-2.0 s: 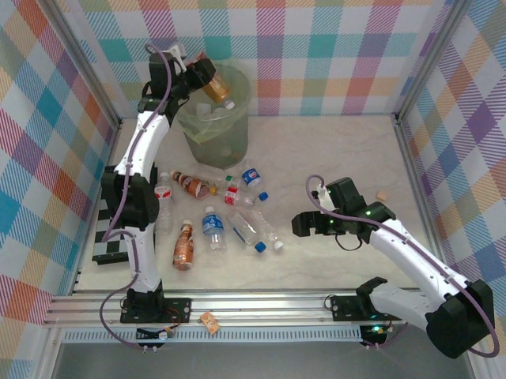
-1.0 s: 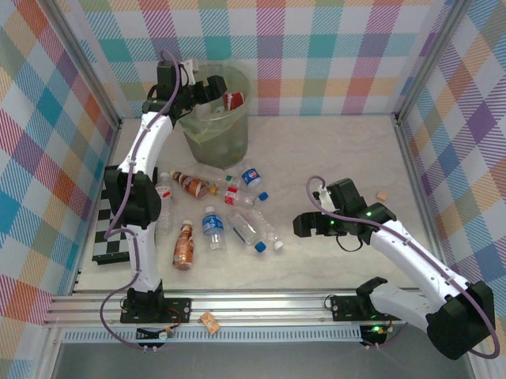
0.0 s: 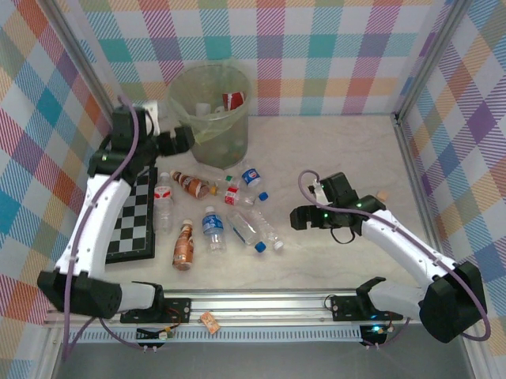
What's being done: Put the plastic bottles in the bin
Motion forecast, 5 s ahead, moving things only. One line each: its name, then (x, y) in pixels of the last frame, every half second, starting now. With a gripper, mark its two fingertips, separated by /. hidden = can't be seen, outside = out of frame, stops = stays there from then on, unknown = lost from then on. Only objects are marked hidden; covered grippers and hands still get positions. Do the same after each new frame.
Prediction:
large clear bottle with red and white label: (164, 203) (164, 203) (167, 200) (165, 199) (153, 127) (170, 60) (198, 77) (206, 113) stops
robot's left gripper: (161, 140)/(189, 135) (152, 206)/(176, 195) (156, 206)/(176, 197) (158, 204)/(173, 197) (140, 137)/(155, 131) (159, 71)/(172, 67) (187, 80)/(200, 77) (187, 92)/(207, 89) (186, 94)/(208, 91) (157, 89)/(186, 87) (164, 204)/(191, 198)

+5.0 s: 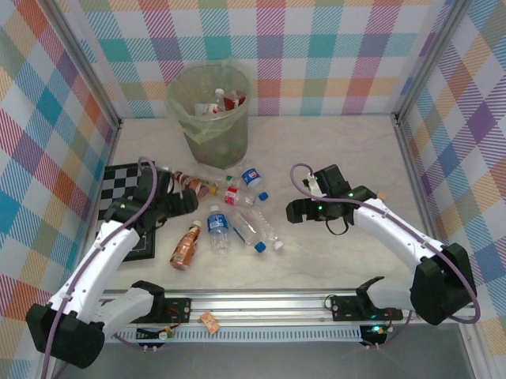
brown coffee bottle: (185, 246) (185, 247) (185, 247) (187, 238) (184, 206) (183, 141) (191, 80) (200, 78) (201, 99) (195, 108) hidden
robot's left gripper: (164, 206)/(190, 199) (168, 248)/(196, 238) (175, 251)/(193, 244) (180, 239)/(194, 233) (175, 212)/(190, 207) (172, 143)/(188, 141) (183, 77)/(196, 74) (195, 82)/(206, 79) (194, 95)/(215, 90) (181, 76)/(207, 73) (170, 114)/(199, 111)
robot's right gripper: (291, 214)/(315, 211) (288, 213)/(312, 210) (287, 213)/(310, 211) (286, 210)/(309, 208) (285, 209)/(309, 207) (287, 206)/(310, 204) (293, 211)/(317, 210) (298, 214)/(323, 212) stops

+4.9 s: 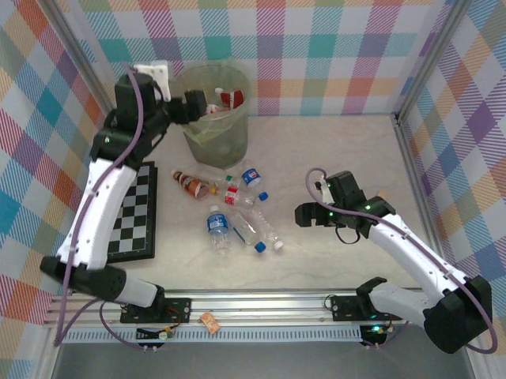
brown bottle with swirl label: (191, 185) (191, 185) (191, 185) (189, 183) (188, 167) (191, 131) (194, 96) (205, 84) (218, 106) (217, 120) (216, 124)
robot's left gripper: (169, 96)/(199, 95) (167, 183)/(188, 169) (181, 190)/(193, 172) (191, 195)/(199, 183) (175, 179)/(185, 168) (144, 118)/(157, 111) (174, 82)/(186, 77) (204, 94)/(216, 91) (208, 110)/(226, 110) (206, 108)/(228, 109) (195, 94)/(223, 96)

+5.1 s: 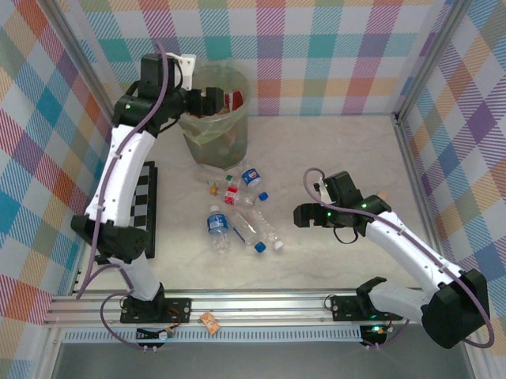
water bottle with blue label and white cap: (218, 229) (218, 229) (218, 229) (215, 227) (203, 211) (187, 160) (185, 88) (202, 72) (221, 85) (229, 104) (230, 104)
robot's left gripper: (191, 94)/(220, 97) (183, 173)/(211, 170) (204, 231)/(228, 226) (208, 238)/(223, 234) (196, 228)/(211, 225) (173, 177)/(190, 175) (181, 101)/(196, 98) (199, 85)/(211, 80) (216, 96)/(229, 92) (217, 102)/(238, 98) (218, 93)/(232, 91)
robot's right gripper: (298, 218)/(323, 217) (294, 219)/(319, 218) (288, 212)/(312, 211) (286, 214)/(310, 213) (286, 214)/(310, 213) (287, 211)/(311, 210) (290, 214)/(314, 214) stops

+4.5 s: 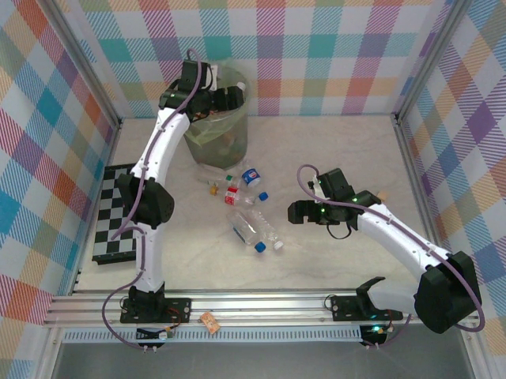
clear bottle with blue cap: (245, 230) (245, 230) (245, 230) (245, 230) (245, 230) (245, 230) (244, 231) (239, 231) (216, 200) (188, 146) (189, 92)
robot's left gripper: (217, 102)/(238, 98) (218, 93)/(232, 91) (222, 105)/(232, 103) (198, 83)/(221, 80) (196, 183)/(217, 176) (226, 233)/(245, 218) (238, 240)/(252, 227) (237, 237)/(247, 228) (217, 212)/(229, 206) (183, 149)/(196, 145) (174, 83)/(186, 78)

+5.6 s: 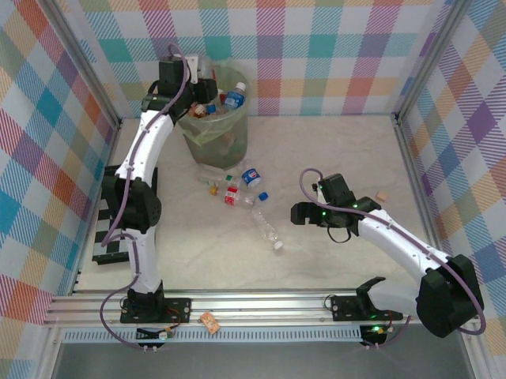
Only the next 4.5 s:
clear bottle with blue cap: (206, 84) (214, 95) stops
clear unlabelled bottle with white cap: (266, 229) (266, 229) (266, 229) (266, 229) (266, 229) (264, 223) (260, 212) (255, 201) (254, 198) (254, 196)
robot's left gripper: (202, 86)/(212, 86) (202, 97)/(225, 98) (193, 79)/(218, 80) (179, 121)/(204, 116) (195, 186)/(212, 173) (202, 195)/(213, 178) (213, 195)/(223, 179) (236, 203)/(250, 189) (254, 197)/(260, 189) (251, 192)/(259, 184)
robot's right gripper: (294, 216)/(319, 217) (295, 217)/(320, 219) (295, 217)/(319, 219) (288, 218)/(311, 219) (272, 233)/(292, 228) (264, 240)/(279, 234) (261, 229)/(272, 224) (254, 215)/(264, 211) (252, 213)/(263, 209) (265, 201)/(285, 195)

